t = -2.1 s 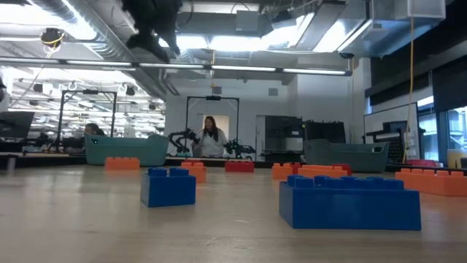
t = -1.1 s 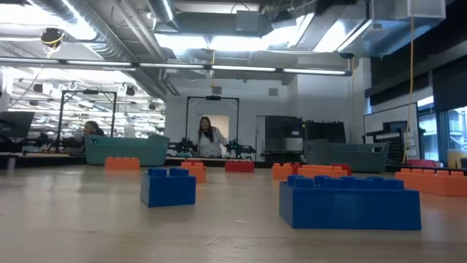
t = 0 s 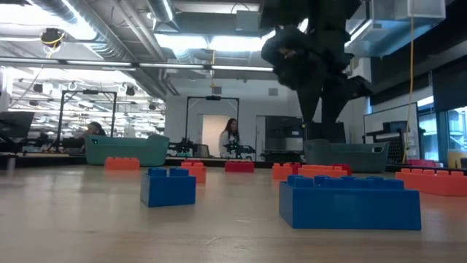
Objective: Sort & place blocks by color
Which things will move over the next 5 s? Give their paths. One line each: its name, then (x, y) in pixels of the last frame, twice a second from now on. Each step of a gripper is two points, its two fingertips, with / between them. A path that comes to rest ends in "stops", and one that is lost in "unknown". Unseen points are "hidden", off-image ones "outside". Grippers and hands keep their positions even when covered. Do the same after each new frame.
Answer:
long orange block: (323, 175) (323, 175) (320, 175) (318, 175) (316, 167) (303, 125) (298, 92) (308, 95) (325, 106) (334, 128) (341, 146)
robot's left gripper: outside outside outside outside outside outside (144, 18)/(150, 4) (149, 25)/(156, 14) (154, 38)/(164, 31) (155, 45)/(165, 40) (155, 46)/(165, 40)
robot's right gripper: (307, 122)/(325, 130) (309, 159)/(327, 162) (310, 176)/(328, 177) (309, 186)/(324, 186) (315, 176)/(326, 176) (299, 128)/(309, 128) (291, 93)/(300, 94) (306, 99)/(315, 99) (324, 107)/(332, 107) (333, 131)/(342, 131) (339, 154)/(348, 154)

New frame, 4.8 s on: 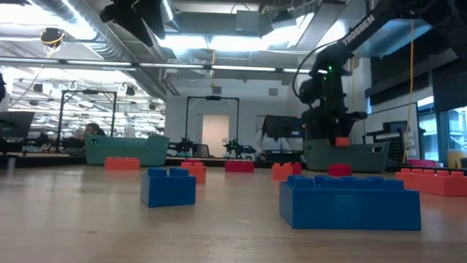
long orange block: (339, 142) (344, 152) hidden hidden hidden hidden hidden hidden hidden hidden hidden
robot's left gripper: (155, 46)/(165, 40) (155, 46)/(165, 40) (155, 46)/(165, 40) (155, 46)/(165, 40) (153, 50)/(162, 45) (174, 82)/(185, 76) (191, 133)/(203, 131) (190, 145)/(203, 147) (191, 157)/(203, 160) (189, 164)/(202, 167) (187, 163)/(200, 167)
robot's right gripper: (336, 146)/(345, 146) (340, 157)/(350, 157) (337, 157)/(351, 157) (338, 144)/(343, 145) (324, 108)/(324, 108) (312, 41)/(312, 41) (324, 12)/(324, 12) (324, 3)/(324, 4) stops

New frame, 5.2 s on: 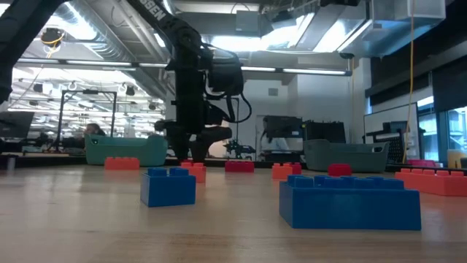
small red block: (193, 167) (193, 167) (201, 156) (244, 97) hidden hidden hidden hidden hidden hidden hidden
robot's left gripper: (186, 168)/(198, 172) (188, 171)/(194, 174) (200, 159)/(205, 160) (245, 101)/(247, 99) (297, 31)/(304, 19) outside outside outside outside outside outside
robot's right gripper: (324, 3)/(324, 3) (324, 3)/(324, 3) outside outside outside outside outside outside outside outside outside

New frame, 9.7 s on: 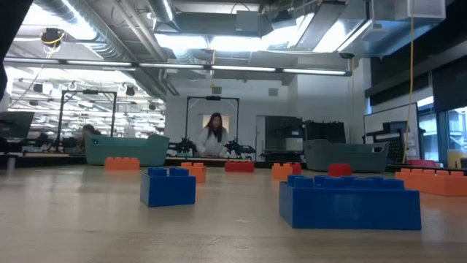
robot's left gripper: outside (286, 21)/outside (256, 41)/(269, 21) (252, 44)/(264, 27) (248, 40)/(258, 21) (247, 38)/(258, 17) (246, 37)/(258, 13) stops

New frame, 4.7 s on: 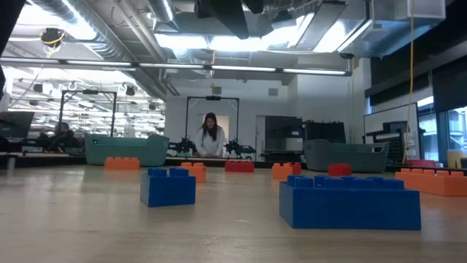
robot's left gripper: (246, 36)/(258, 13) (246, 36)/(257, 13) (247, 42)/(263, 24) (247, 63)/(266, 52) (227, 85)/(242, 81) (201, 94)/(208, 89) (176, 82)/(182, 76) (152, 19)/outside (162, 2)/outside (164, 104)/(180, 96) (155, 154)/(170, 161)
robot's right gripper: outside outside outside outside (418, 5)/(398, 14) (353, 36)/(351, 44) (365, 42)/(364, 49) (376, 34)/(369, 43) (385, 7)/(378, 19) outside/(376, 13) outside/(374, 11)

